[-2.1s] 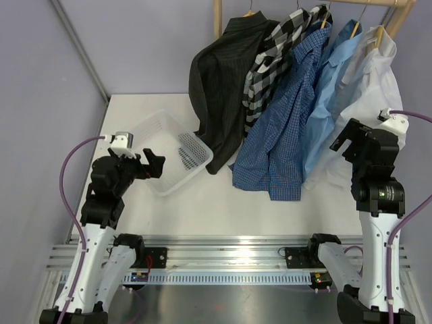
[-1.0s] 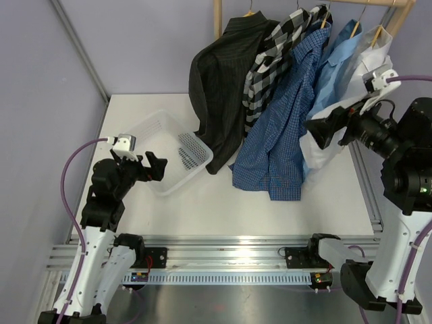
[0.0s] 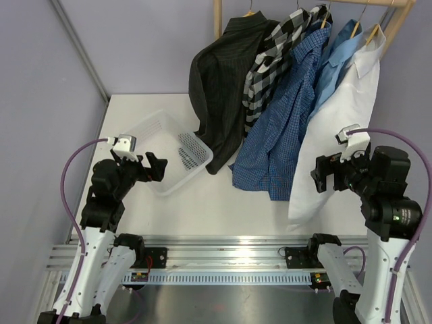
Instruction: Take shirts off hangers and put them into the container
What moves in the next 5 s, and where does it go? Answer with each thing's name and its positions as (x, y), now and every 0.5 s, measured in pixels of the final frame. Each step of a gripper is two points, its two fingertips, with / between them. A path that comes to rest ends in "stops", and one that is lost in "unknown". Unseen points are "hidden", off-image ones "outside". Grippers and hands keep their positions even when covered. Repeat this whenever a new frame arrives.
white shirt: (339, 132) (338, 134) (337, 132) (337, 132) (337, 132) (338, 133) (339, 133) (344, 126) (348, 138) (340, 172) (323, 186)
yellow hanger: (367, 46) (369, 47) (369, 47) (369, 47) (369, 47) (367, 47) (364, 45) (373, 36) (367, 67) (344, 127) (309, 159)
robot's left gripper: (144, 156)/(166, 160) (145, 157)/(167, 160) (145, 157)/(167, 160) (145, 157)/(168, 160) (145, 157)/(168, 161) (146, 157)/(169, 161) (147, 157)/(169, 161) (147, 157)/(169, 161) (147, 157)/(170, 161) (155, 158)/(176, 165) (161, 157)/(180, 167)
robot's right gripper: (313, 172)/(340, 162) (353, 155)/(390, 159) (361, 75)/(394, 80) (361, 50)/(384, 57) (368, 34)/(386, 39) (366, 43)/(377, 46) (376, 43)/(376, 43) (389, 30)/(389, 30) (378, 65)/(378, 65) (360, 128)/(360, 128) (313, 169)/(313, 169)

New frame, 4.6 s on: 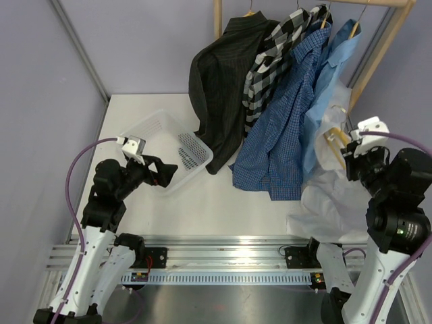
white shirt: (337, 182) (317, 188) (311, 188) (293, 192) (286, 189) (286, 188) (287, 187) (288, 189) stops
yellow hanger: (336, 145) (299, 165) (284, 166) (264, 173) (253, 160) (252, 154) (254, 154) (256, 161) (258, 171) stops
robot's left gripper: (157, 158)/(177, 165) (163, 158)/(182, 168) (169, 161)/(185, 167) (168, 166)/(182, 171) (195, 181)/(209, 185) (215, 184)/(236, 187) (227, 175)/(240, 176) (224, 169)/(224, 169) (201, 174)/(201, 174) (201, 170)/(201, 170) (197, 171)/(198, 171)
robot's right gripper: (345, 147)/(345, 147) (307, 166)/(307, 166) (293, 164)/(293, 164) (273, 171)/(273, 171) (257, 159)/(257, 159) (260, 149)/(260, 149) (262, 151)/(262, 151) (265, 157)/(265, 157) (271, 171)/(271, 171) (273, 165)/(273, 165) (270, 161)/(270, 161)

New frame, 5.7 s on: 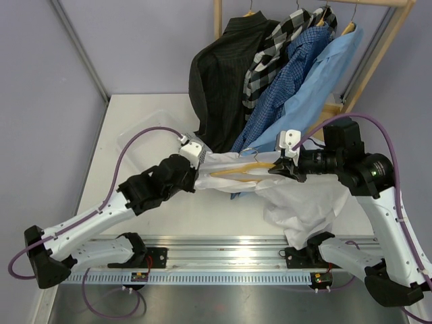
white shirt: (288, 191) (288, 191) (288, 191) (289, 190) (292, 188) (286, 185) (282, 185) (279, 185) (278, 188) (281, 187) (283, 186)
yellow hanger: (256, 170) (256, 167) (257, 165) (257, 163) (261, 153) (258, 146) (258, 146) (259, 146) (261, 146) (264, 145) (267, 147)
robot's left gripper: (196, 174)/(196, 174) (194, 171)/(195, 172) (196, 171)/(197, 172) (196, 171)/(197, 171) (187, 173)/(206, 182) (205, 186)/(219, 198) (209, 165)/(222, 174) (216, 167)/(216, 167) (209, 174)/(210, 174) (209, 175)/(209, 175) (198, 175)/(208, 179)
robot's right gripper: (270, 168)/(270, 168) (270, 161)/(270, 161) (270, 160)/(270, 160) (271, 160)/(271, 160) (275, 156)/(275, 156) (274, 143)/(274, 143) (271, 146)/(271, 146) (273, 145)/(273, 145) (278, 145)/(278, 145) (280, 143)/(280, 143) (282, 146)/(282, 146)

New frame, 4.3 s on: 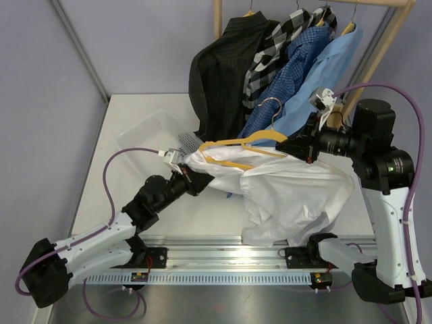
white shirt: (279, 188) (283, 185) (283, 190) (284, 192) (285, 196) (281, 201) (276, 204) (274, 204) (273, 204) (270, 201) (267, 196)
yellow hanger: (262, 146) (269, 144) (265, 152) (266, 148) (266, 147) (256, 168) (244, 180) (240, 179) (240, 179) (239, 175) (235, 171)
robot's left gripper: (212, 175)/(212, 175) (200, 175)/(204, 176) (210, 172)/(214, 175) (206, 176)/(206, 176) (203, 177)/(217, 187) (195, 165)/(206, 193) (217, 180)/(220, 205) (222, 191)/(222, 192) (221, 192)/(221, 192) (221, 192)/(221, 192) (218, 191)/(218, 191)
robot's right gripper: (279, 144)/(279, 144) (285, 142)/(285, 142) (280, 151)/(280, 151) (288, 142)/(288, 142) (281, 145)/(281, 145) (263, 170)/(263, 170) (250, 174)/(250, 174) (247, 173)/(247, 173) (248, 175)/(249, 159) (264, 163)/(274, 148) (265, 173)/(275, 162)

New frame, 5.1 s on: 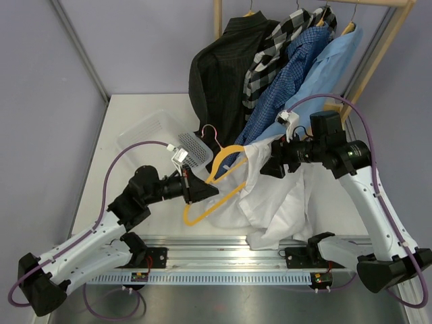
yellow hanger: (234, 171) (234, 171) (230, 177) (211, 184) (190, 176) (194, 173) (198, 170) (205, 170) (213, 175) (221, 181) (230, 185)
robot's left gripper: (218, 190)/(219, 190) (220, 191)/(220, 191) (211, 196)/(211, 197) (187, 202)/(188, 202) (167, 198)/(168, 198) (165, 195)/(165, 195) (178, 190)/(178, 190) (184, 190)/(184, 190) (191, 192)/(191, 192) (198, 197)/(198, 197) (204, 199)/(204, 199)
robot's right gripper: (261, 171)/(271, 162) (256, 159)/(256, 159) (270, 161)/(270, 161) (296, 152)/(296, 152) (302, 149)/(302, 149) (291, 155)/(291, 155) (280, 177)/(286, 170) (286, 193)/(296, 174) (288, 192)/(294, 168) (280, 178)/(282, 152) (265, 197)/(260, 173)

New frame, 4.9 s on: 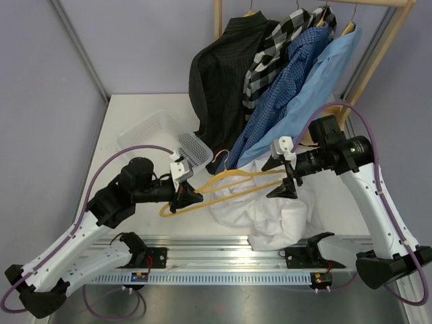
yellow hanger: (229, 185) (231, 190) (234, 191) (290, 128) (355, 85) (382, 111) (369, 88) (372, 68) (374, 52) (372, 43) (380, 42)
robot's left gripper: (204, 198)/(204, 199) (204, 199)/(204, 199) (203, 190)/(205, 197) (178, 169)/(195, 191) stops
robot's right gripper: (267, 195)/(262, 170) (260, 194)/(257, 186) (262, 193)/(262, 193) (298, 152)/(298, 152) (371, 111)/(371, 111) (378, 137)/(378, 137) (367, 103)/(367, 103) (380, 72)/(380, 72) (376, 64)/(376, 64) (372, 60)/(372, 60) (378, 69)/(378, 69)

